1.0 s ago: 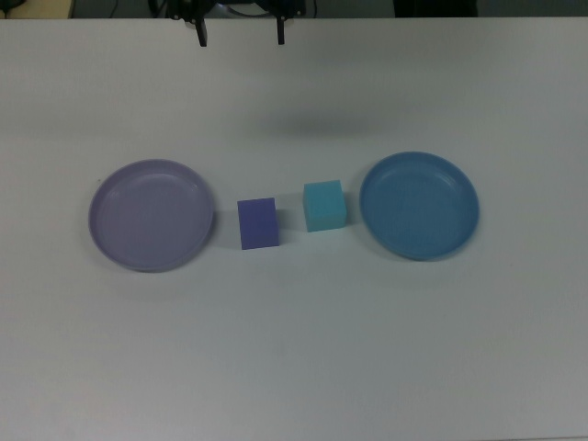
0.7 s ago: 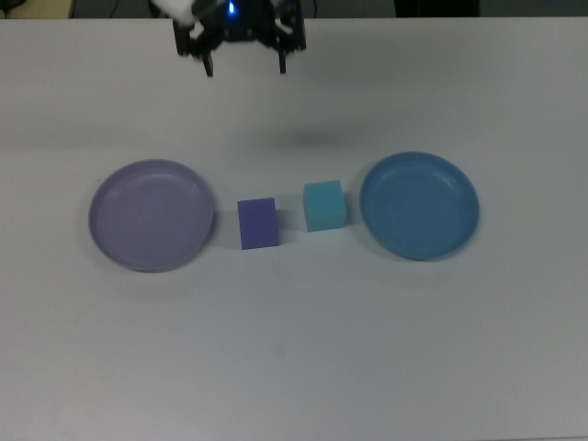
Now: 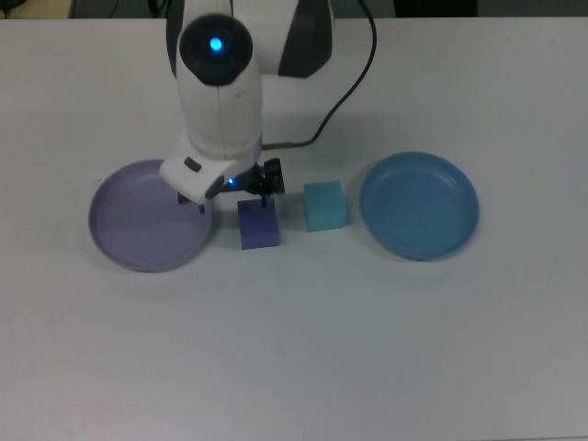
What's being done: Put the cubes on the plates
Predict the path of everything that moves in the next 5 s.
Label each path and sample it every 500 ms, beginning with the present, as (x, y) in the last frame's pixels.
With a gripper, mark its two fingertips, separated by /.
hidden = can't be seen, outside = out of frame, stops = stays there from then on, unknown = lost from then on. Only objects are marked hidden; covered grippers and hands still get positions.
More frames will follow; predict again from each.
purple cube: (258, 223) (262, 226) (260, 226) (260, 228) (178, 216) (165, 210) (170, 208) stops
gripper: (205, 206)/(261, 201) (215, 222)/(270, 218) (223, 219)/(278, 215) (240, 227)/(277, 225) (164, 210)/(202, 212) (148, 203)/(186, 205) (196, 187)/(252, 184) (275, 194)/(327, 186) (285, 201)/(337, 193) (298, 200)/(350, 190) (303, 200)/(353, 192)

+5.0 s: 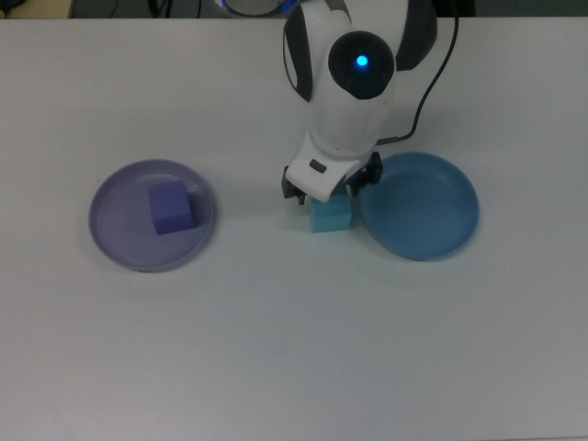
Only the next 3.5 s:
light blue cube: (330, 207) (326, 209) (368, 193) (405, 182) stops
gripper: (303, 200)/(353, 192) (310, 201)/(341, 196) (362, 178)/(392, 172) (382, 174)/(426, 166) (336, 115)/(397, 114) (211, 62)/(278, 75) (189, 55)/(256, 70) (184, 52)/(252, 64)

